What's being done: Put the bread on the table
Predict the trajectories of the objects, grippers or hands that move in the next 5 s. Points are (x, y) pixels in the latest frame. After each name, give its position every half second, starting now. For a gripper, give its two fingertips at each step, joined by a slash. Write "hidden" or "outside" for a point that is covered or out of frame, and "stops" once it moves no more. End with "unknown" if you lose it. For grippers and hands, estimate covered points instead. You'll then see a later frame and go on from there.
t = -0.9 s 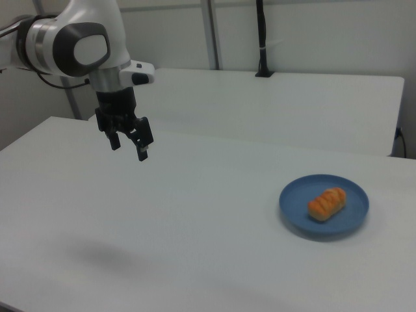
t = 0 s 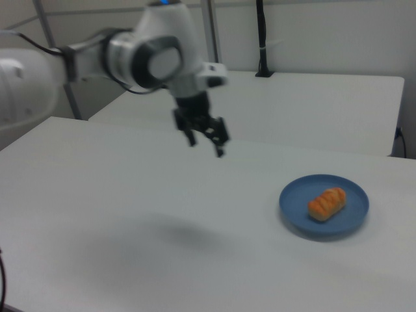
golden bread roll: (327, 204) (327, 204) (327, 203) (328, 201) (329, 199) (325, 216) (317, 247) (310, 277) (311, 288) stops
gripper: (222, 156)/(197, 146) (301, 176)/(277, 161) (329, 190)/(306, 173) (331, 208)/(310, 191) (326, 201)/(322, 198) (338, 184)/(335, 182) (307, 190)/(304, 190) (308, 276)/(304, 275) (316, 295)/(305, 294) (329, 296)/(288, 293) (317, 264)/(277, 257)

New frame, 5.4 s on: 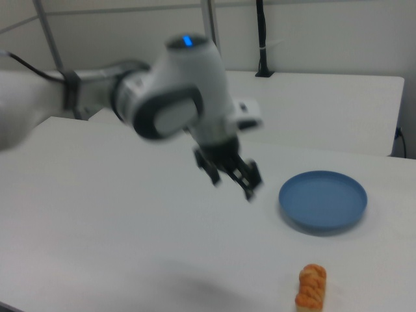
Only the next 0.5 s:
gripper: (252, 199)/(221, 185) (169, 151)/(140, 141)

